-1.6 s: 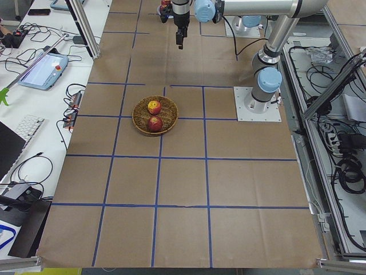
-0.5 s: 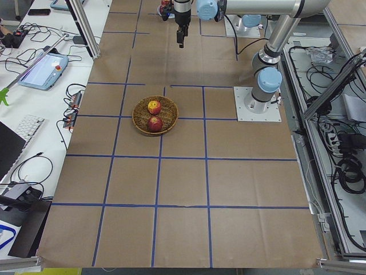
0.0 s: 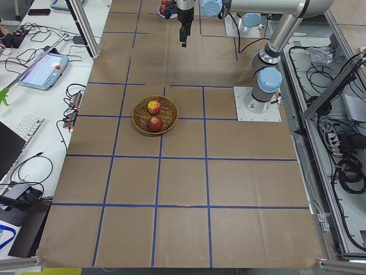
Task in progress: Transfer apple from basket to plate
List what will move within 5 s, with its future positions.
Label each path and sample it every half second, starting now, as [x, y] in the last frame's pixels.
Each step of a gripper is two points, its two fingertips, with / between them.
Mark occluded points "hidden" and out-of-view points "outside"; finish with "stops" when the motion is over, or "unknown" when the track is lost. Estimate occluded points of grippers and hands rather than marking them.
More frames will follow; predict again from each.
red-yellow apple: [154, 107] [154, 107] [154, 107] [154, 107] [155, 107] [155, 107] [153, 103] [150, 83] [156, 70] [162, 58] [166, 51]
right gripper: [184, 47]/[182, 42] [171, 63]/[169, 59] [159, 80]/[155, 75] [147, 103]/[144, 98] [148, 108]/[147, 102] [150, 111]/[149, 105] [148, 106]/[147, 100] [146, 87]/[144, 81] [153, 74]/[152, 69] [161, 62]/[159, 57] [165, 55]/[164, 51]

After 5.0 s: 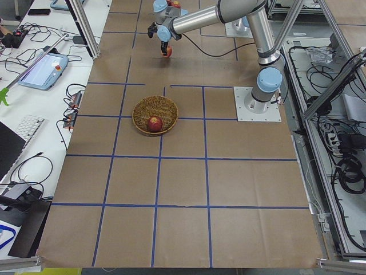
red-yellow apple: [166, 52] [166, 52] [166, 53] [166, 53] [166, 53] [166, 53] [166, 53] [166, 53] [165, 49] [164, 37] [163, 24]
right gripper: [165, 56]/[164, 51] [164, 47]/[163, 43] [163, 39]/[161, 34] [169, 38]/[167, 33] [176, 38]/[175, 34] [183, 39]/[182, 34] [184, 40]/[183, 35] stops
left gripper: outside outside outside outside outside outside outside outside [163, 50]/[163, 46] [162, 39]/[162, 34] [161, 27]/[161, 23]

